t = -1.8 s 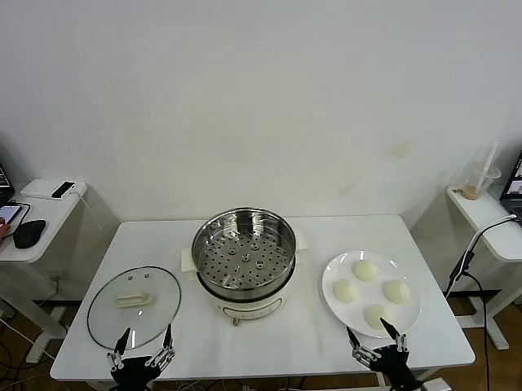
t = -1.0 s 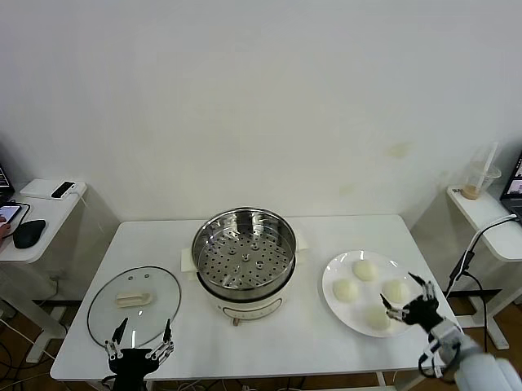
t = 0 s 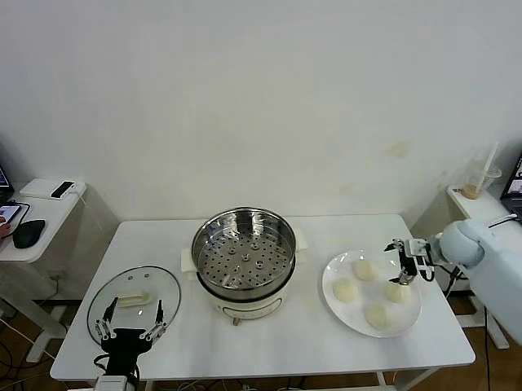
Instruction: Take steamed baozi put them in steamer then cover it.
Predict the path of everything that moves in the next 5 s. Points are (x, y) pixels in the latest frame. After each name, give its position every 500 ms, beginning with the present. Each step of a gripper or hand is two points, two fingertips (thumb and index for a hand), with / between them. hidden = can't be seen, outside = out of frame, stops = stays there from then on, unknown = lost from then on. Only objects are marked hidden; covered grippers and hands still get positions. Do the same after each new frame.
white baozi: (365, 270) (365, 270) (365, 270) (365, 270) (367, 257) (329, 223) (293, 199) (268, 213) (244, 228) (238, 231) (237, 231)
robot's left gripper: (119, 299)/(161, 301) (112, 297)/(155, 300) (110, 298)/(152, 301) (110, 298)/(152, 300) (112, 299)/(154, 302) (110, 304)/(152, 307) (103, 305)/(146, 307) (94, 299)/(138, 300) (90, 297)/(134, 297) (88, 296)/(133, 296) (89, 292)/(134, 293)
robot's right gripper: (384, 254)/(387, 282) (370, 255)/(375, 281) (367, 260)/(371, 281) (367, 260)/(370, 277) (366, 240)/(370, 258) (333, 195)/(338, 215) (271, 195)/(281, 214) (242, 217)/(258, 230) (232, 223)/(250, 232) (230, 215)/(255, 227) (267, 198)/(286, 222)

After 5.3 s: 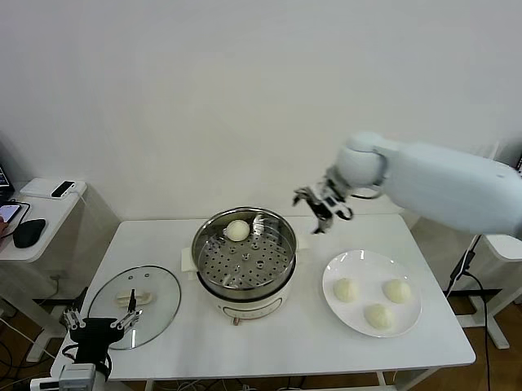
white baozi: (346, 290) (346, 290) (346, 290) (346, 290) (346, 290) (346, 284) (348, 254) (308, 226) (261, 232) (214, 247) (216, 251)
robot's left gripper: (90, 288)/(135, 290) (92, 289)/(136, 292) (88, 291)/(132, 293) (88, 291)/(132, 293) (88, 290)/(132, 292) (89, 288)/(133, 290) (93, 284)/(137, 286) (94, 282)/(138, 284) (84, 282)/(129, 283) (80, 279)/(125, 280) (79, 279)/(125, 280)
robot's right gripper: (313, 214)/(328, 242) (351, 249)/(364, 279) (353, 269)/(364, 297) (347, 276)/(357, 304) (345, 281)/(352, 301) (349, 278)/(354, 296) (349, 241)/(354, 260) (301, 210)/(305, 230) (238, 221)/(241, 241) (217, 237)/(219, 257) (218, 236)/(221, 261)

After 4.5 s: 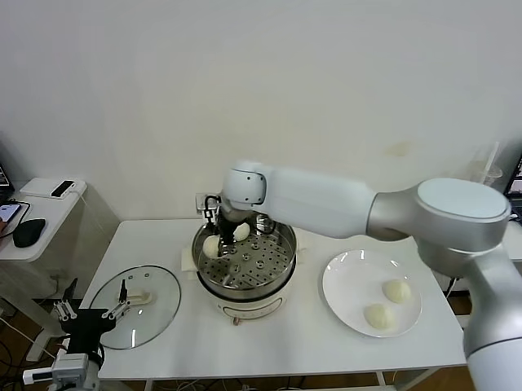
white baozi: (378, 316) (378, 316) (378, 316) (378, 316) (378, 316) (378, 316) (378, 316) (378, 314) (375, 297) (360, 251) (317, 220)
robot's left gripper: (80, 279)/(125, 280) (79, 279)/(125, 280) (79, 280)/(125, 281) (85, 281)/(130, 283) (86, 284)/(131, 286) (86, 287)/(131, 290) (87, 287)/(132, 290) (88, 287)/(132, 289) (89, 285)/(134, 287) (87, 283)/(132, 286) (80, 284)/(126, 286)
robot's right gripper: (217, 237)/(219, 257) (218, 236)/(221, 261) (238, 214)/(244, 243) (318, 221)/(330, 250) (367, 263)/(381, 293) (379, 293)/(393, 323) (380, 301)/(391, 331) (378, 306)/(386, 328) (374, 286)/(380, 305) (361, 234)/(366, 254) (308, 205)/(314, 225)

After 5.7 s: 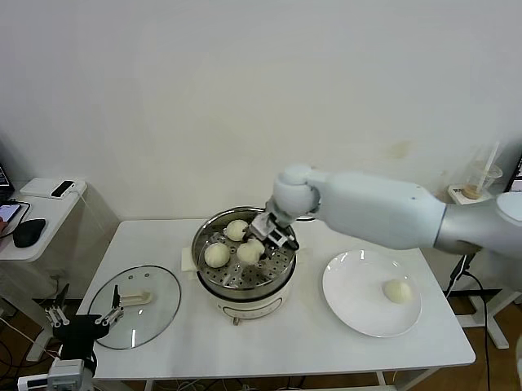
white baozi: (249, 253) (241, 269) (240, 275) stops
white baozi: (397, 291) (397, 291) (397, 291) (397, 291) (397, 291) (397, 291) (397, 291) (397, 291) (397, 291) (396, 279) (378, 254)
robot's left gripper: (71, 285)/(118, 286) (71, 284)/(118, 285) (70, 285)/(118, 285) (69, 281)/(116, 282) (79, 278)/(125, 281) (91, 276)/(136, 280) (93, 280)/(137, 283) stops
robot's right gripper: (243, 246)/(258, 261) (233, 264)/(252, 275) (233, 265)/(258, 278) (236, 239)/(263, 258) (295, 211)/(313, 237) (370, 234)/(381, 262) (397, 265)/(406, 294) (401, 275)/(408, 302) (395, 278)/(401, 303) (395, 277)/(399, 296) (380, 244)/(384, 264)

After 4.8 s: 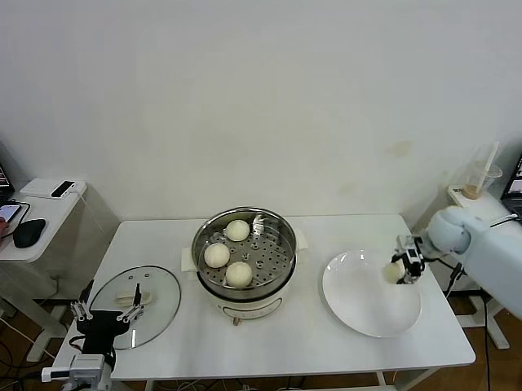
white baozi: (395, 272) (353, 226) (286, 219) (262, 237) (262, 242) (264, 245) stops
robot's left gripper: (96, 281)/(140, 285) (97, 278)/(140, 281) (91, 280)/(134, 283) (86, 278)/(130, 281) (84, 279)/(128, 282) (84, 279)/(128, 282) (84, 279)/(128, 281) (90, 279)/(133, 281) (104, 284)/(146, 287) (101, 286)/(137, 298) (119, 289)/(135, 309)
robot's right gripper: (392, 262)/(396, 281) (352, 217)/(357, 238) (289, 208)/(293, 230) (263, 227)/(266, 248) (263, 232)/(266, 252) (265, 236)/(268, 255) (264, 224)/(267, 251) (267, 207)/(263, 238) (291, 188)/(271, 215) (390, 211)/(357, 223) (447, 254)/(409, 259)

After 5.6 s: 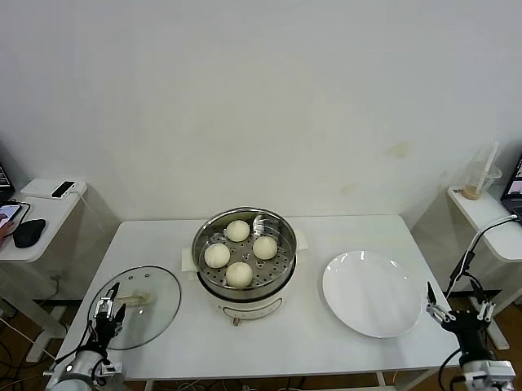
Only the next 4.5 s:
glass lid with cream handle: (134, 308) (134, 308) (132, 305) (126, 299) (121, 293) (109, 277) (127, 261) (168, 249) (207, 241) (234, 239)
human hand: (7, 216)/(13, 223) (10, 222)/(27, 218) (12, 227)/(36, 216) (12, 229)/(38, 217) stops
robot's left gripper: (119, 286)/(127, 307) (123, 275)/(129, 296) (127, 272)/(131, 288) (130, 276)/(131, 280) (126, 270)/(126, 272) (103, 251)/(104, 253) (110, 225)/(111, 227) (156, 218)/(157, 220) (202, 211)/(202, 213) (233, 211)/(233, 213)
robot's right gripper: (472, 279)/(431, 280) (485, 291)/(442, 289) (490, 295)/(446, 293) (493, 292)/(448, 290) (483, 290)/(439, 289) (466, 288)/(425, 289) (452, 288)/(412, 291) (432, 290)/(393, 294) (417, 296)/(380, 301) (414, 300)/(377, 305)

